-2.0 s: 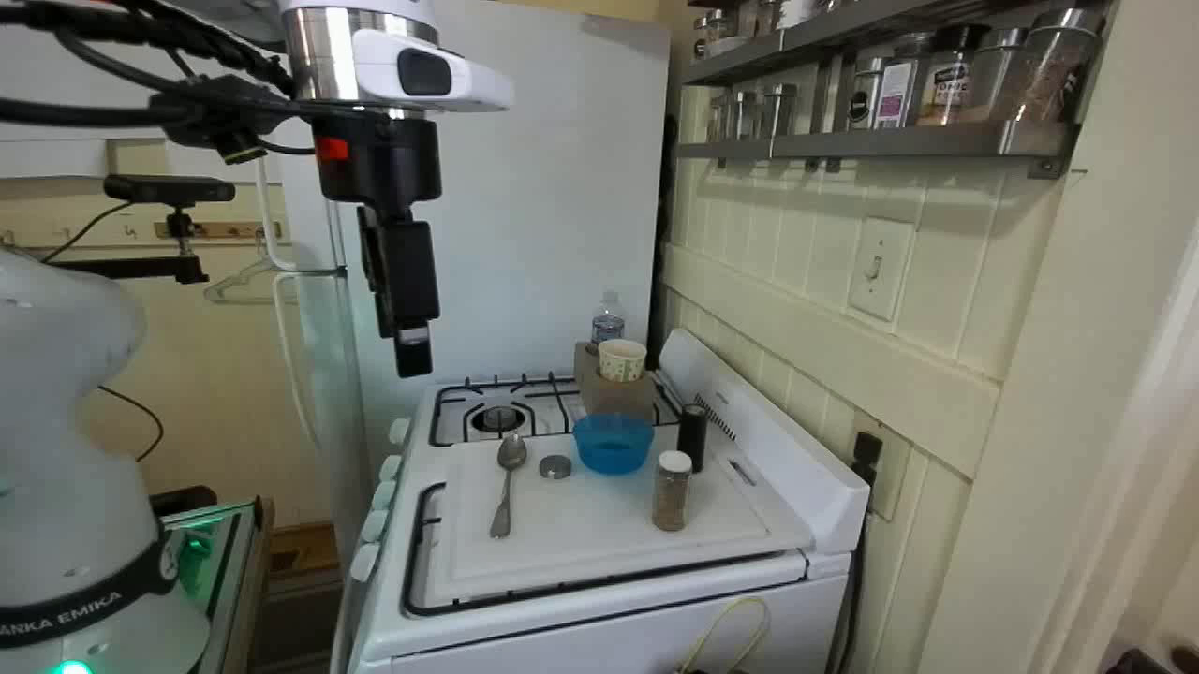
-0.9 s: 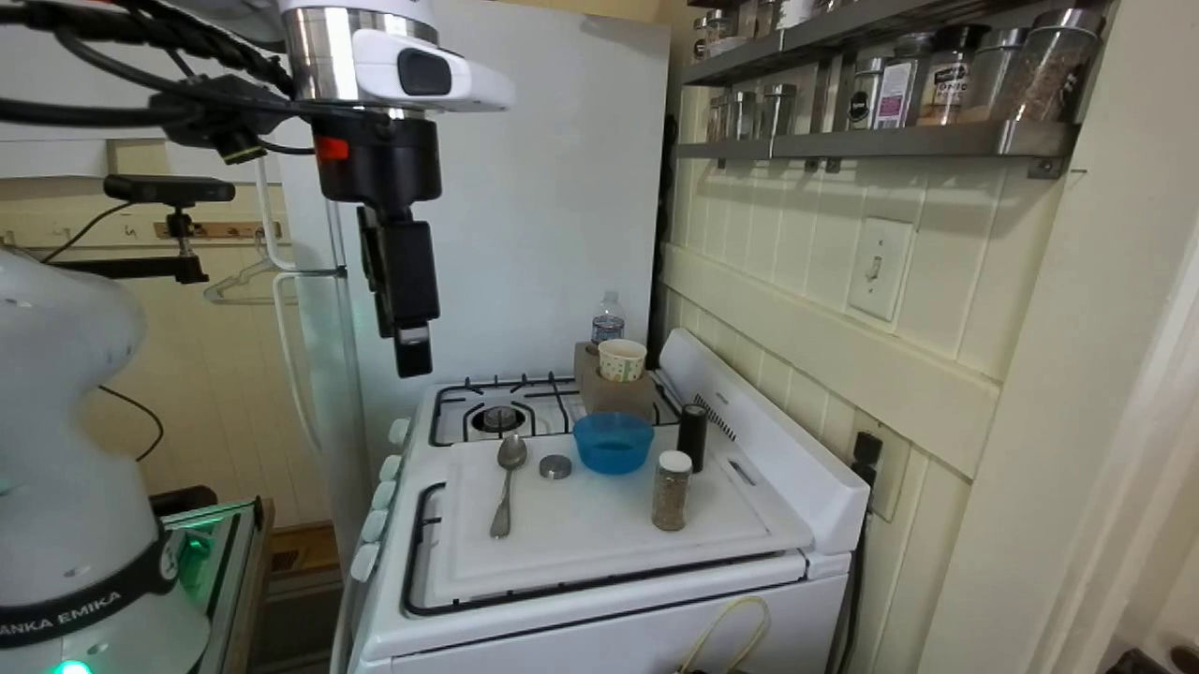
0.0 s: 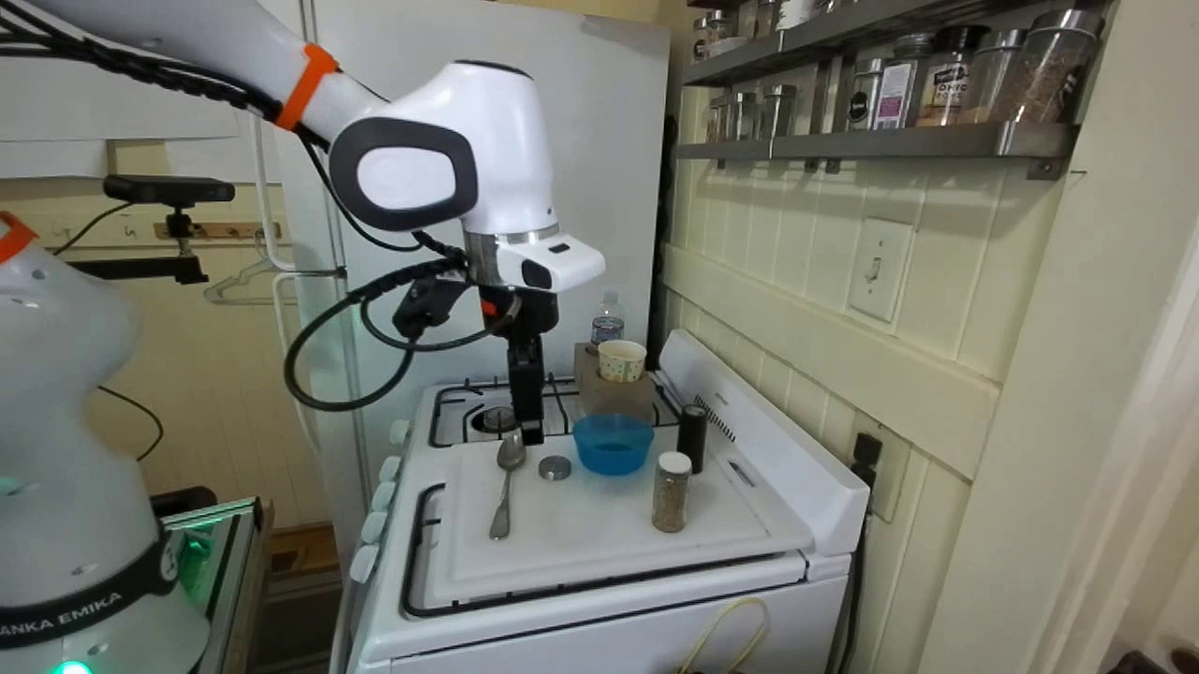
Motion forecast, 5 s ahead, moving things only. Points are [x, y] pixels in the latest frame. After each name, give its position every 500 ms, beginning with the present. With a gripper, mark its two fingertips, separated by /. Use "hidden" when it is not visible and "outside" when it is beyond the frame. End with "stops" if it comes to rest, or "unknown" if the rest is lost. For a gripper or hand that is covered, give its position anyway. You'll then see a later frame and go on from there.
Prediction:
blue plastic bowl: [613, 444] [613, 444] [613, 444] [613, 444] [613, 444] [605, 414] [564, 351] [516, 303] [503, 347] [494, 364] [493, 379]
gripper: [534, 442]/[532, 400] [553, 433]/[553, 389] [596, 460]/[603, 411] [605, 476]/[612, 429] [614, 480]/[619, 455] [609, 453]/[610, 452] [550, 369]/[550, 367] [530, 317]/[530, 316] [495, 381]/[495, 380] [498, 385]/[498, 384] [495, 402]/[495, 401]

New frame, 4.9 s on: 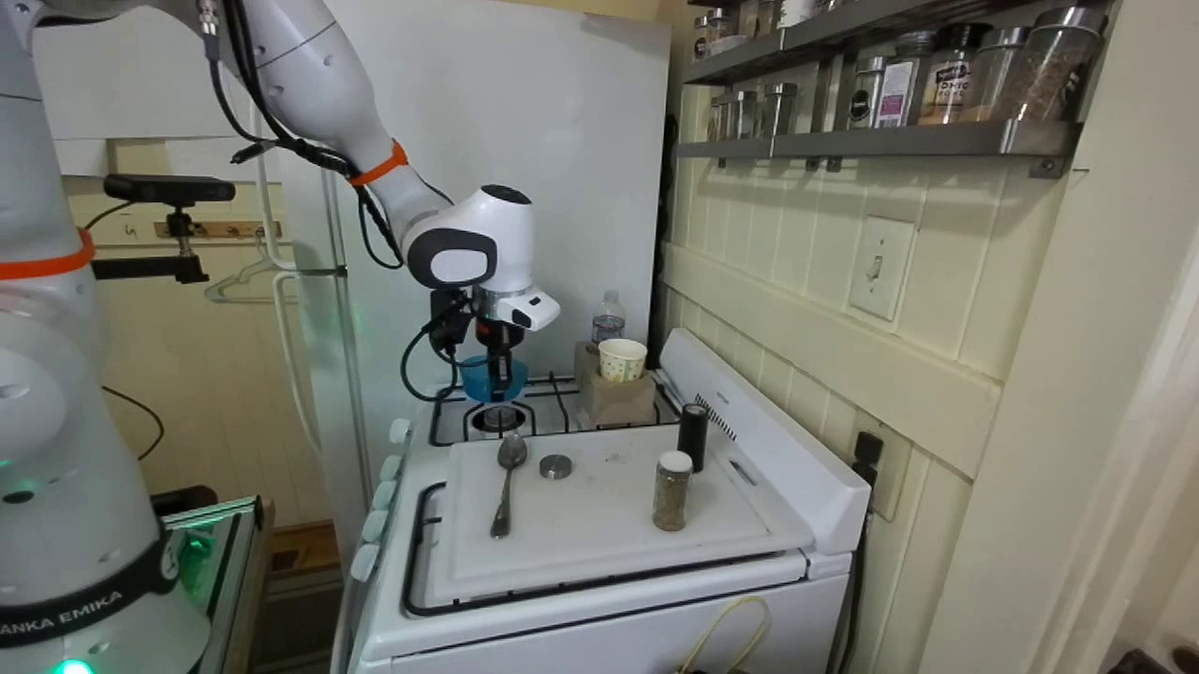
gripper: [497, 401]/[496, 400] [503, 403]/[503, 401] [500, 393]/[500, 392] [498, 385]/[498, 384] [493, 398]/[493, 397] [492, 405]/[491, 399] [504, 391]/[499, 370] [513, 333]/[502, 311] [539, 336]/[515, 315] [562, 338]/[531, 316] [604, 320]/[563, 311]

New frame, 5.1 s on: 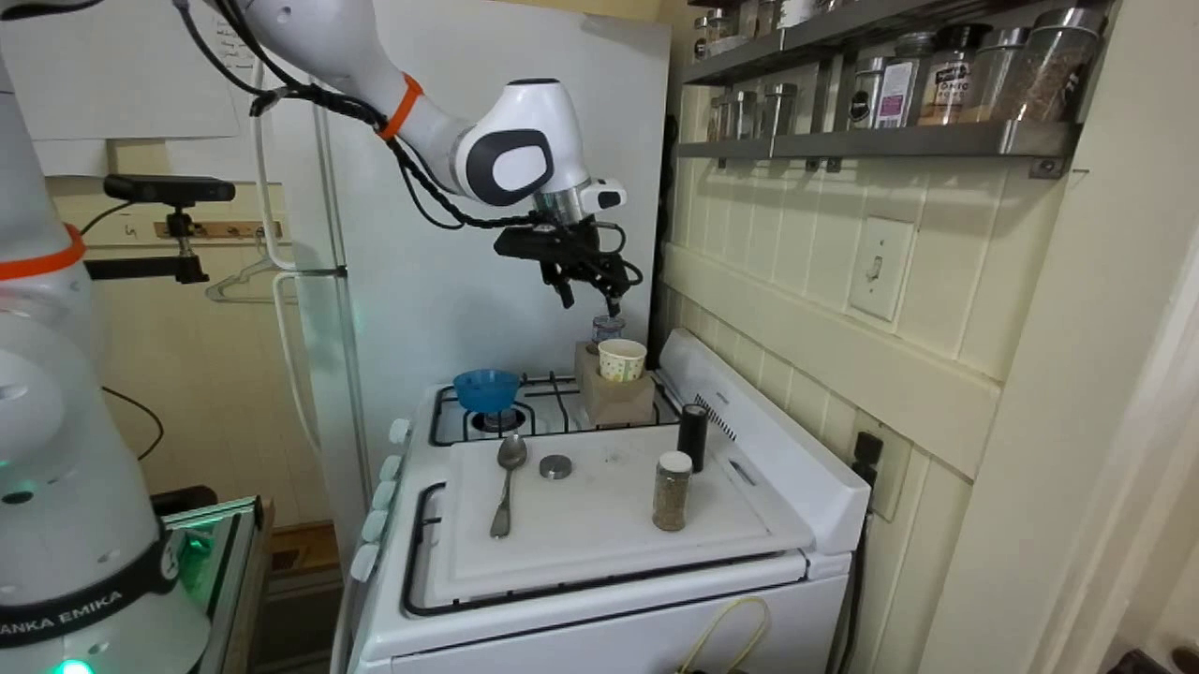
dotted paper cup: [620, 369] [620, 369] [620, 369] [620, 369] [626, 365] [635, 343] [643, 304] [650, 270] [655, 297] [700, 289] [786, 289]
gripper: [614, 315]/[571, 308] [611, 310]/[568, 302] [613, 329]/[569, 322] [618, 356]/[582, 350] [613, 351]/[602, 349] [616, 334]/[615, 334] [612, 283]/[611, 283] [635, 248]/[634, 248] [639, 270]/[638, 270] [678, 255]/[677, 255] [780, 252]/[779, 252]

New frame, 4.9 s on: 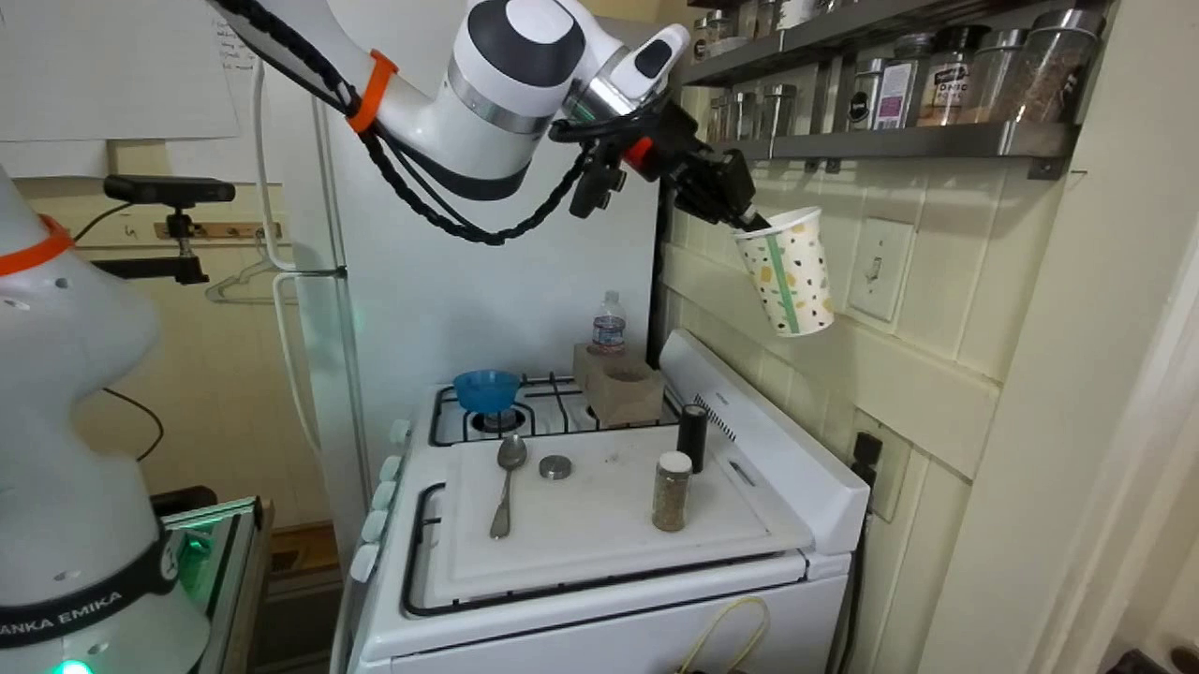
dotted paper cup: [789, 273] [780, 333] [771, 392] [765, 443] [769, 457] [757, 451] [743, 451] [733, 458] [725, 462] stops
gripper: [766, 236]/[764, 236] [768, 319]/[767, 319] [749, 361]/[748, 360] [765, 400]/[764, 399] [764, 413]/[763, 413] [749, 411]/[748, 410] [737, 410]/[736, 409] [728, 418]/[727, 417] [723, 424]/[720, 422] [735, 418]/[715, 406] [726, 343]/[692, 332]

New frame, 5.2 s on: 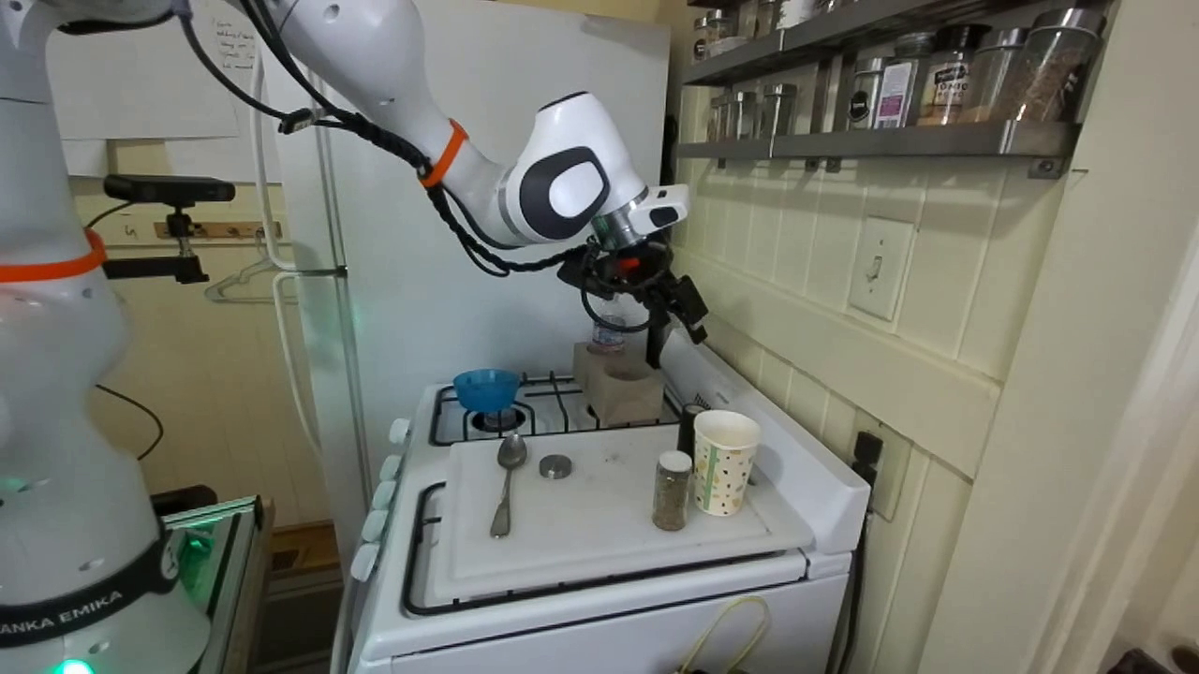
gripper: [698, 341]/[664, 327] [689, 357]/[653, 341] [706, 373]/[668, 356] [715, 390]/[678, 370] [711, 408]/[677, 384] [709, 419]/[676, 393] stops

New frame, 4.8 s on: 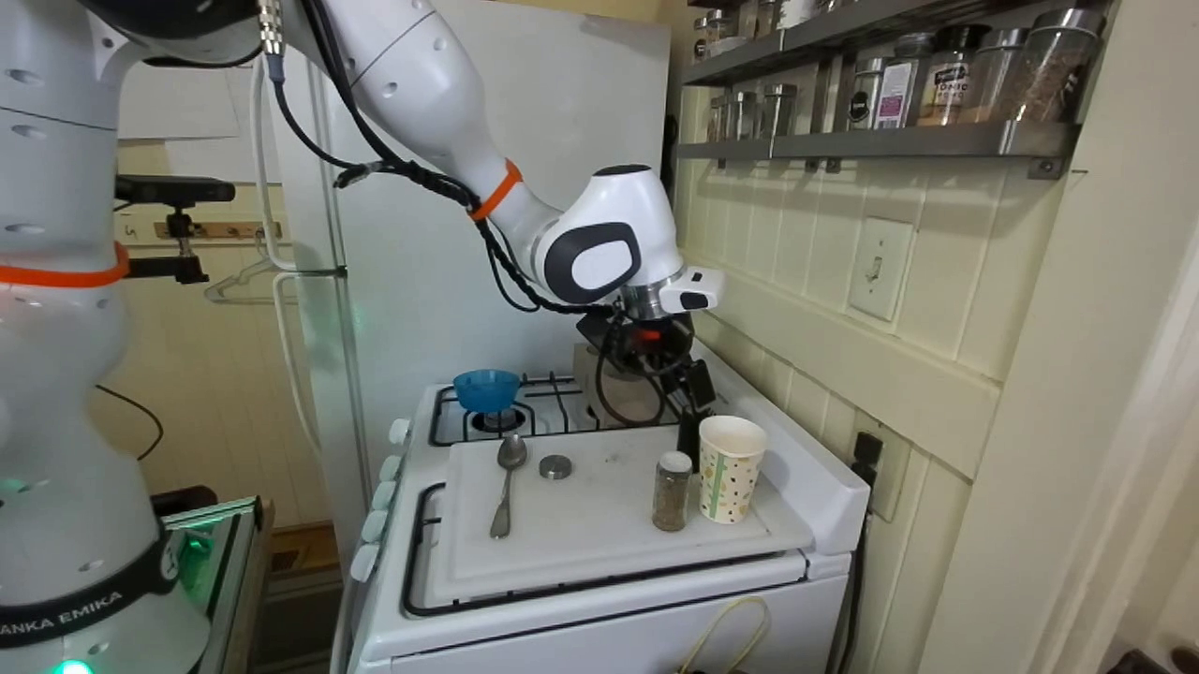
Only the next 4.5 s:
black cylindrical shaker: [691, 438] [691, 438] [691, 438] [689, 420] [656, 337] [644, 329] [633, 321] [630, 330] [628, 342] [626, 353]
gripper: [702, 421]/[671, 394] [705, 427]/[675, 400] [700, 431]/[685, 417] [700, 409]/[685, 398] [663, 329]/[647, 322] [639, 317]/[623, 308] [639, 317]/[623, 309] [643, 319]/[627, 310] [634, 352]/[618, 344] [632, 352]/[616, 345]

